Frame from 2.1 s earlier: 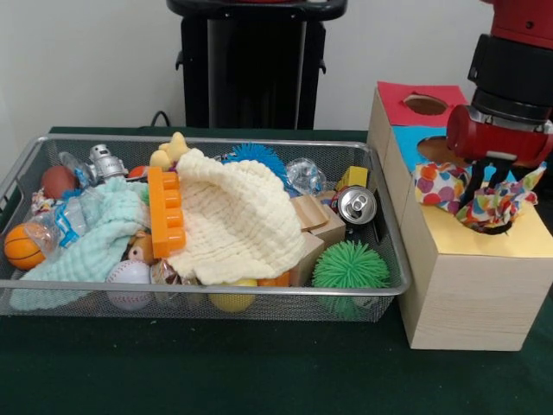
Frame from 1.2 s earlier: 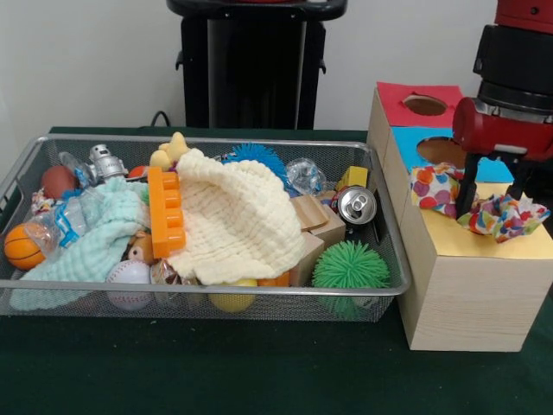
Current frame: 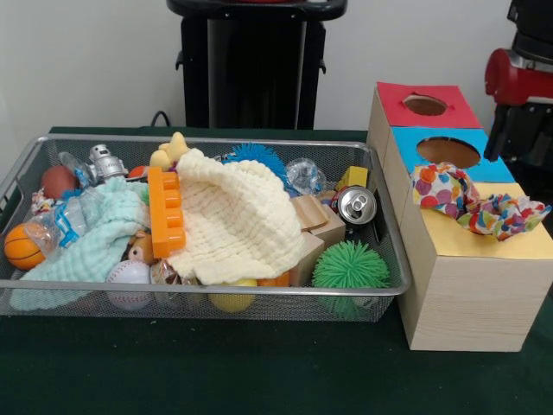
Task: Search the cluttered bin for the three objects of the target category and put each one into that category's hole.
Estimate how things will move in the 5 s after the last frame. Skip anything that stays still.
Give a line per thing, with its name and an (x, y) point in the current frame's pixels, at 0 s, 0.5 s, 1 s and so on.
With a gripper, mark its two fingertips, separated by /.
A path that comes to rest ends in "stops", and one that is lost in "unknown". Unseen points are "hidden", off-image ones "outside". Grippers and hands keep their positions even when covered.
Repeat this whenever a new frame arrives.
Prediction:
gripper: (529, 159)/(497, 157) (541, 139)/(536, 139) (549, 127)/(549, 127) (548, 130)/(548, 130) (537, 157)/(537, 157) (514, 176)/(514, 176) (501, 183)/(501, 183) (496, 195)/(496, 195) (481, 207)/(481, 207) (479, 228)/(479, 228) (473, 258)/(473, 258)

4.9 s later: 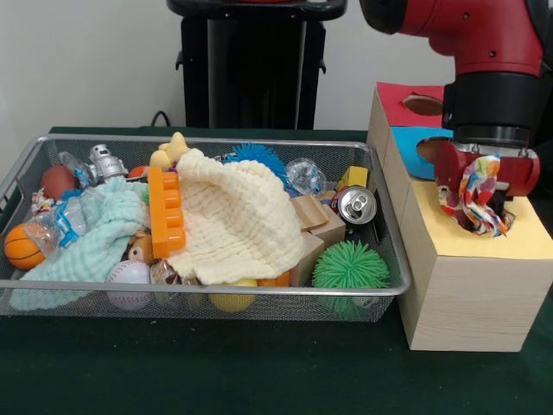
colorful polka-dot crumpled paper: (474, 199) (476, 201) (481, 202) (483, 203) (483, 203) (483, 203) (483, 203) (483, 204) (482, 206) stops
gripper: (477, 253)/(477, 253) (467, 261)/(467, 261) (465, 218)/(465, 218) (501, 174)/(501, 174) (526, 169)/(526, 169) (539, 171)/(539, 171) (530, 172)/(530, 172) (529, 188)/(529, 188) (512, 211)/(512, 211) (477, 223)/(477, 223) (458, 222)/(458, 222)

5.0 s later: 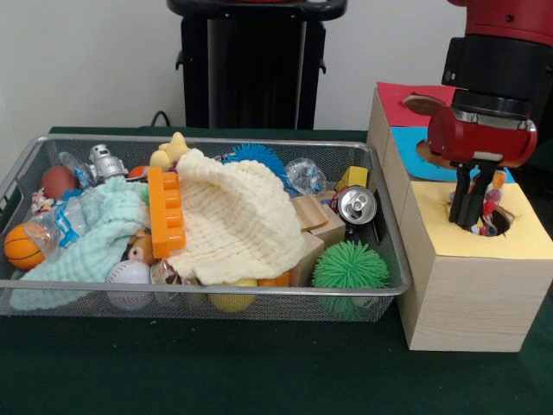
colorful polka-dot crumpled paper: (483, 208) (490, 214) (494, 215) (496, 215) (496, 215) (494, 215) (492, 215) (498, 220) (500, 222) (500, 222) (499, 227)
gripper: (458, 221)/(458, 221) (473, 233)/(473, 233) (478, 234)/(478, 234) (484, 242)/(484, 242) (482, 240)/(482, 240) (489, 233)/(489, 233) (489, 208)/(489, 208) (517, 180)/(517, 180) (510, 177)/(510, 177) (484, 199)/(484, 199) (480, 240)/(480, 240)

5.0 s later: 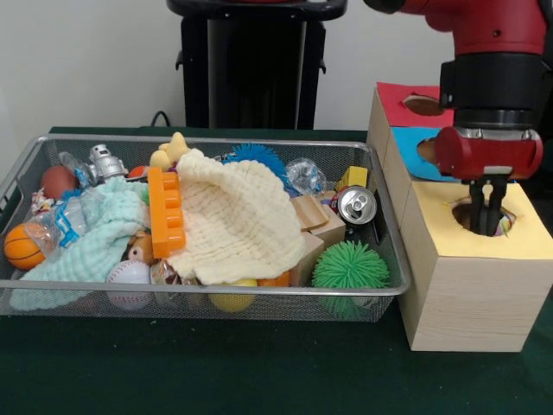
gripper: (480, 241)/(480, 241) (470, 251)/(470, 251) (456, 249)/(456, 249) (462, 232)/(462, 232) (462, 223)/(462, 223) (459, 220)/(459, 220) (460, 225)/(460, 225) (463, 222)/(463, 222) (460, 219)/(460, 219) (465, 227)/(465, 227) (424, 238)/(424, 238)

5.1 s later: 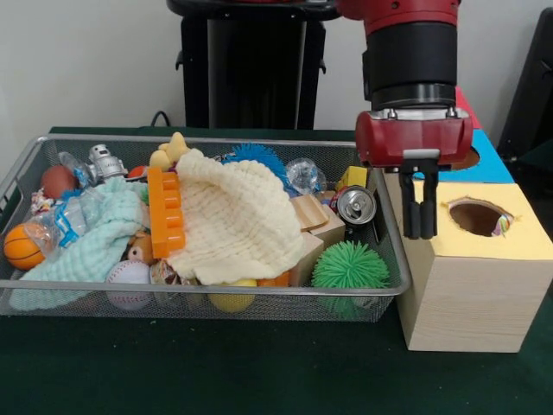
gripper: (415, 235)/(415, 235) (370, 186)/(370, 186) (342, 136)/(342, 136) (329, 134)/(322, 133) (319, 134)/(283, 128) (285, 139)/(249, 131) (258, 176)/(224, 169) (248, 204)/(215, 199) (238, 217)/(207, 213) (219, 218)/(219, 218) (211, 199)/(211, 199)

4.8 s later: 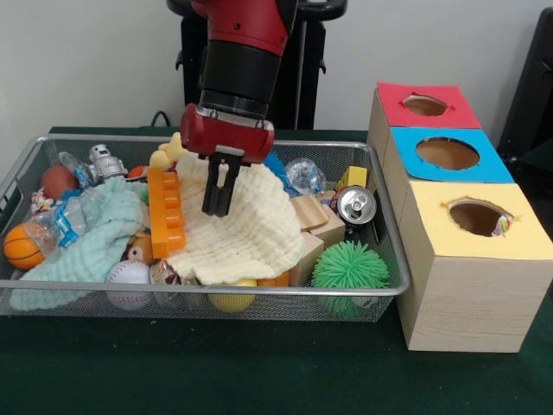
gripper: (210, 212)/(210, 212) (227, 174)/(222, 174) (255, 162)/(225, 158) (254, 154)/(225, 150) (261, 162)/(235, 160) (269, 171)/(246, 170) (264, 174)/(240, 172) (241, 166)/(213, 162) (245, 171)/(213, 167) (242, 177)/(205, 174) (203, 177)/(164, 176)

